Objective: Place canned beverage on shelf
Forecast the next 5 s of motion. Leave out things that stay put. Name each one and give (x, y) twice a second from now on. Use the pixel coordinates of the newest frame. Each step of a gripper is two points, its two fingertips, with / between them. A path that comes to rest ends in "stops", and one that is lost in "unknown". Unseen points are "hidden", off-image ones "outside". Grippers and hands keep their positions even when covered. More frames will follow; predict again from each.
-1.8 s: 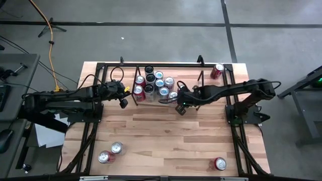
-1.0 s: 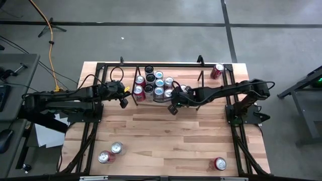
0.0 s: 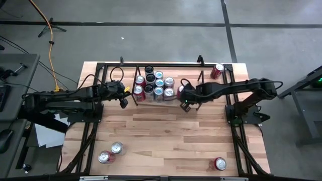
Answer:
robot's left gripper: (130, 93)/(130, 93) (130, 93)/(130, 93) (130, 93)/(130, 93) (130, 93)/(130, 93) (126, 95)/(126, 95) (124, 95)/(124, 95) (125, 109)/(125, 109) (127, 104)/(124, 109) (121, 105)/(108, 118) (136, 131)/(133, 141) (115, 141)/(118, 152)
robot's right gripper: (188, 98)/(188, 98) (184, 96)/(184, 96) (181, 90)/(181, 90) (178, 89)/(178, 89) (187, 96)/(187, 96) (170, 104)/(170, 104) (169, 99)/(169, 99) (169, 97)/(169, 97) (170, 99)/(170, 99) (174, 98)/(174, 98) (174, 99)/(174, 99)

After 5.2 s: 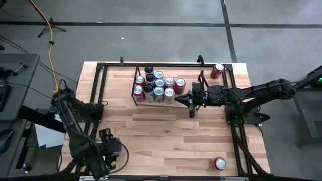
silver soda can: (119, 148) (119, 148) (119, 148) (119, 148) (122, 148) (127, 145) (137, 116) (160, 72) (171, 65) (172, 69) (171, 75)
robot's left gripper: (116, 142)/(117, 153) (113, 143)/(114, 154) (115, 141)/(116, 152) (119, 142)/(119, 152) (125, 142)/(126, 151) (129, 141)/(129, 148) (134, 117)/(133, 125) (155, 58)/(157, 66) (169, 57)/(171, 63) (169, 65)/(172, 70) (169, 71)/(171, 76)
robot's right gripper: (174, 98)/(174, 98) (175, 98)/(175, 98) (175, 97)/(175, 97) (175, 98)/(175, 98) (175, 98)/(175, 98) (175, 98)/(175, 98) (174, 94)/(174, 94) (178, 82)/(178, 82) (181, 76)/(181, 76) (182, 73)/(182, 73) (183, 73)/(183, 73)

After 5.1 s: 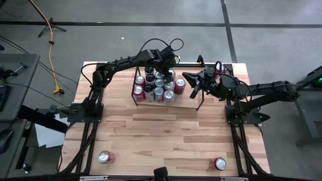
robot's left gripper: (169, 71)/(171, 76) (168, 71)/(170, 78) (169, 72)/(171, 80) (169, 71)/(171, 79) (171, 63)/(174, 72) (163, 64)/(166, 71) (140, 72)/(141, 80) (134, 73)/(134, 84) (134, 71)/(135, 81) stops
robot's right gripper: (183, 73)/(183, 73) (183, 71)/(183, 71) (184, 71)/(184, 71) (184, 71)/(184, 71) (183, 71)/(183, 71) (182, 74)/(182, 74) (180, 79)/(180, 79) (179, 82)/(179, 82) (179, 82)/(179, 82) (178, 87)/(179, 82) (184, 96)/(179, 88)

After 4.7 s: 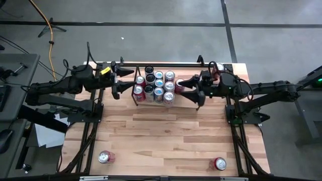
red soda can: (218, 164) (218, 164) (218, 164) (218, 164) (218, 164) hidden hidden hidden (187, 116) (189, 100) (191, 100)
robot's right gripper: (179, 92)/(178, 83) (187, 111)/(183, 104) (216, 156)/(227, 148) (217, 168)/(230, 163) (214, 169)/(228, 165) (213, 170)/(226, 166) (213, 169)/(224, 165) (206, 165)/(215, 160) (188, 116)/(197, 110) (184, 104)/(192, 99) (191, 103)/(198, 97)

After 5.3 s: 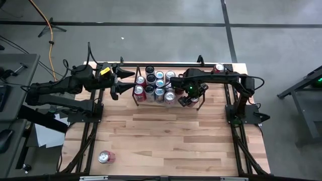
red soda can: (192, 100) (190, 100) (189, 99) (188, 99) (187, 99) stops
robot's right gripper: (190, 104)/(198, 98) (187, 103)/(195, 97) (186, 102)/(193, 95) (185, 101)/(192, 95) (184, 102)/(192, 95) (183, 103)/(192, 95) (185, 103)/(193, 95) (187, 101)/(193, 90) (191, 100)/(194, 89) stops

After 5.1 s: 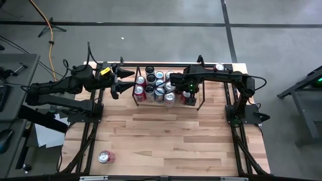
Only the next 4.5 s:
robot's right gripper: (192, 101)/(194, 90) (192, 98)/(193, 94) (192, 96)/(192, 96) (195, 97)/(195, 97) (195, 97)/(195, 97) (190, 96)/(190, 96) (187, 96)/(187, 96) (186, 94)/(186, 94) (194, 89)/(194, 89) (194, 90)/(194, 90)

